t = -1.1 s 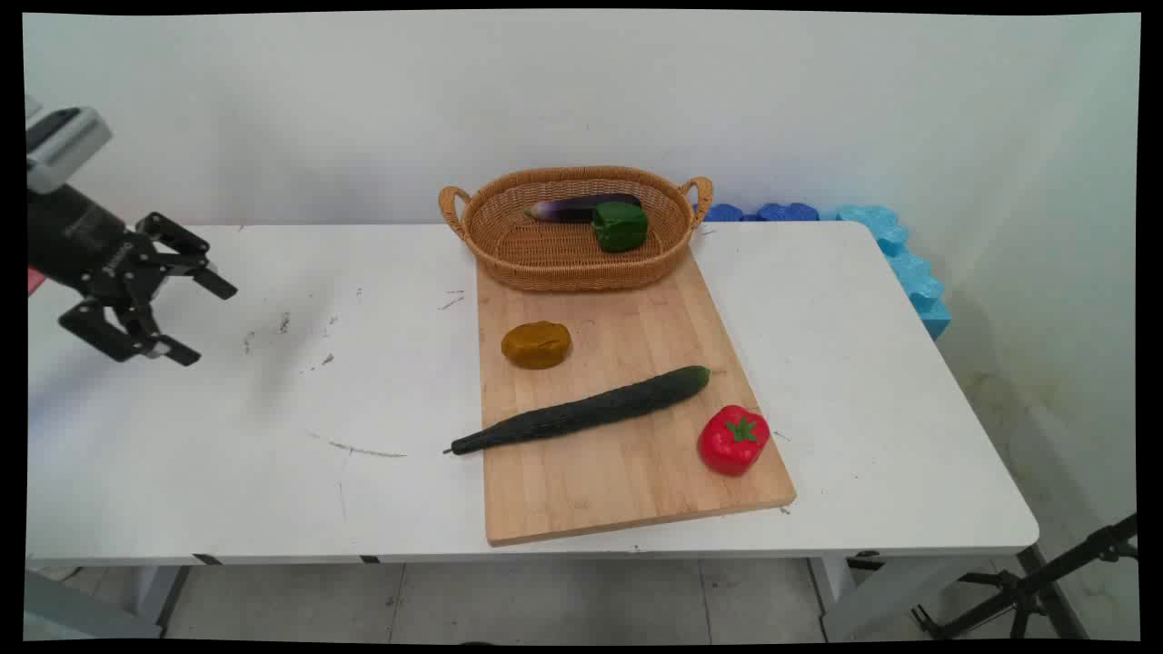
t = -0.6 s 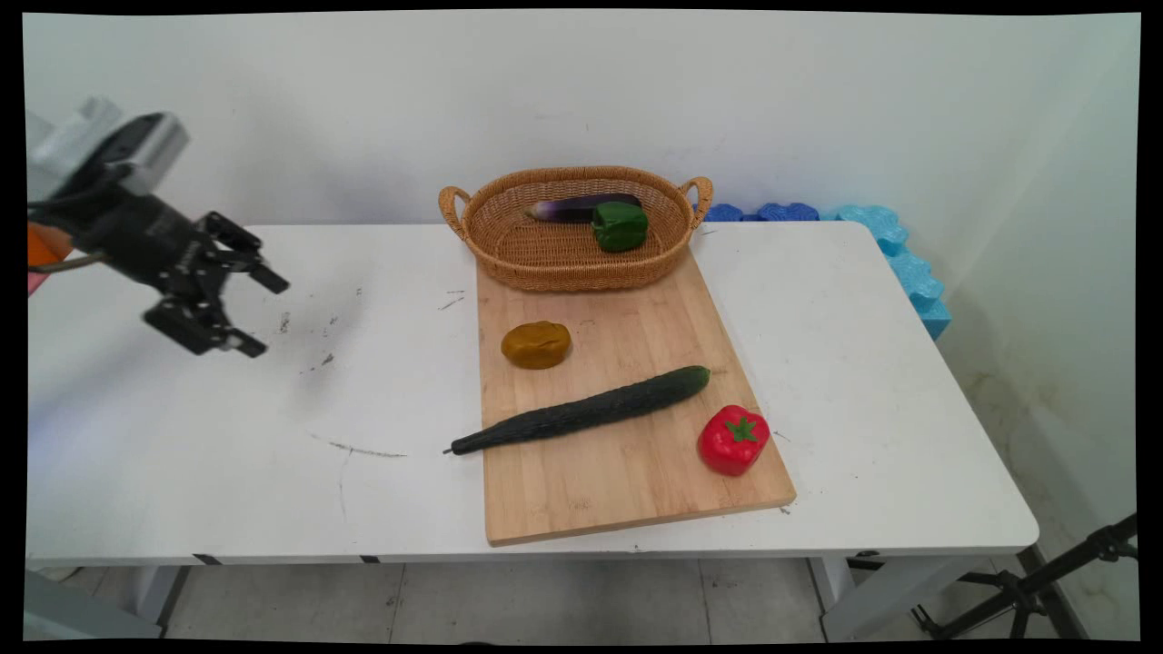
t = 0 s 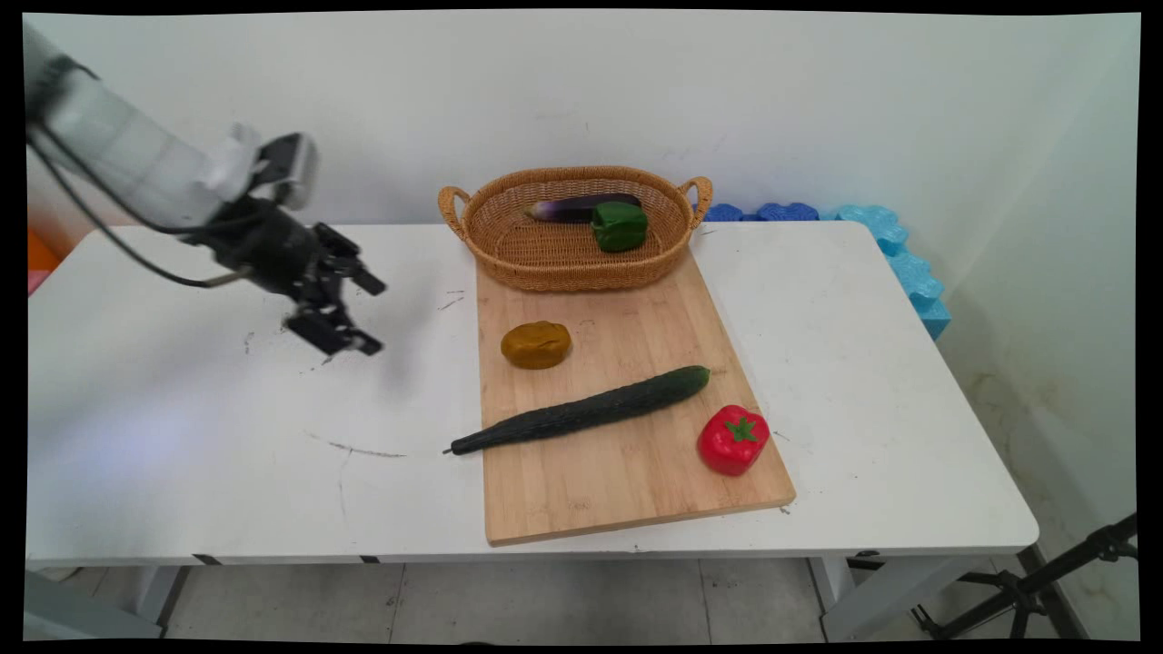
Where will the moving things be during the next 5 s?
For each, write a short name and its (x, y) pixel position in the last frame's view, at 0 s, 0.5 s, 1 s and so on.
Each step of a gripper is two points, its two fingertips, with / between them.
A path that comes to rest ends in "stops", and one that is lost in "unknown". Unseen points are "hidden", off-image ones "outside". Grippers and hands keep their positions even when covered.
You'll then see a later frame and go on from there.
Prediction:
brown potato: (536, 345) (536, 345) (536, 345) (536, 345) (544, 335) (556, 320) (566, 267) (563, 215) (552, 202) (553, 220) (557, 229)
black robot gripper: (378, 349)/(382, 289) (467, 353)/(459, 296) (524, 360)/(509, 306) (544, 363)/(532, 320) (556, 352)/(544, 313) (568, 336)/(555, 298) (578, 285)/(564, 247) (573, 231)/(561, 195) (561, 218)/(552, 184) (560, 235)/(551, 202) (564, 247)/(554, 206)

